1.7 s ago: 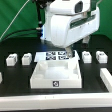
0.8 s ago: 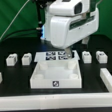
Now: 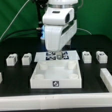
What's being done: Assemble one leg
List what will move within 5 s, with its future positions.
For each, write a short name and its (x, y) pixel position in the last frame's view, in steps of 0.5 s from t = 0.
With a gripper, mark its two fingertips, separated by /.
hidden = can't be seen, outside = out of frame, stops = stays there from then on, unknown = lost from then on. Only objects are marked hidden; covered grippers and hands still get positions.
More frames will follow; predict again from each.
white square tabletop: (57, 74) (57, 74) (57, 74) (57, 74) (57, 74) (57, 74) (58, 74) (60, 75) (68, 77) (81, 81) (81, 83)
gripper: (61, 58)/(67, 50) (61, 59)/(63, 51) (61, 59)/(60, 51) (61, 61)/(61, 53) (61, 66)/(61, 57) (61, 65)/(60, 60) (61, 63)/(61, 62) (61, 63)/(61, 62) (68, 65)/(68, 64) (78, 68)/(78, 67) (80, 70)/(80, 69)

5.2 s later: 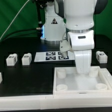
gripper: (81, 70)/(80, 69) (81, 73)/(80, 67) (82, 75)/(80, 65) (84, 66)/(82, 57) (83, 58)/(83, 51) (77, 58)/(86, 52) (82, 56)/(98, 53) (95, 54)/(111, 51) (94, 53)/(109, 50) (94, 54)/(109, 51) (95, 55)/(110, 54)

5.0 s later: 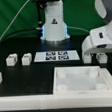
white table leg with tags: (102, 57) (102, 57) (102, 57) (102, 57) (102, 57) (100, 52) (96, 36) (97, 34) (94, 40) (92, 44) (93, 46)
gripper: (95, 55)/(110, 54) (96, 55)/(110, 54) (96, 57)/(111, 56) (95, 59)/(109, 58) (98, 59)/(106, 58) (98, 55)/(105, 55) (93, 35)/(100, 35) (94, 35)/(102, 34) (93, 36)/(101, 35) (90, 42)/(98, 41) (88, 44)/(96, 43)

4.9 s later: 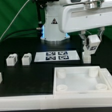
white table leg with tags: (92, 45) (98, 49) (102, 54) (100, 57) (102, 61) (103, 63) (104, 67) (105, 71) (104, 74) (104, 75) (104, 76)
gripper: (88, 43)/(97, 42) (94, 48)/(103, 46) (99, 50)/(108, 48) (95, 53)/(104, 51) (99, 56)/(108, 55) (98, 58)/(107, 56) (100, 62)/(109, 60) (101, 66)/(110, 64) (100, 70)/(109, 68) (100, 71)/(110, 69) (98, 67)/outside

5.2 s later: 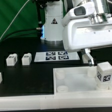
white table leg with tags: (104, 76) (104, 76) (104, 76) (104, 76) (104, 76) (104, 76) (104, 76) (103, 76) (103, 76) (103, 77) (102, 77)
gripper: (96, 65)/outside (93, 54)/outside (94, 56)/outside (92, 58)/outside (93, 61)/outside (93, 74)/outside (93, 76)/outside (99, 75)/(111, 71) (100, 75)/(110, 72) (97, 74)/(109, 74) (95, 72)/(105, 76)

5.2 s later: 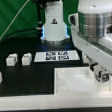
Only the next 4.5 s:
gripper: (95, 71)/(102, 76) (96, 70)/(100, 76) (95, 67)/(111, 79) (90, 70)/outside (89, 74)/outside (93, 74)/(111, 72) (96, 74)/(108, 72) (97, 72)/(108, 74) (99, 70)/(108, 75) (101, 70)/(106, 76)

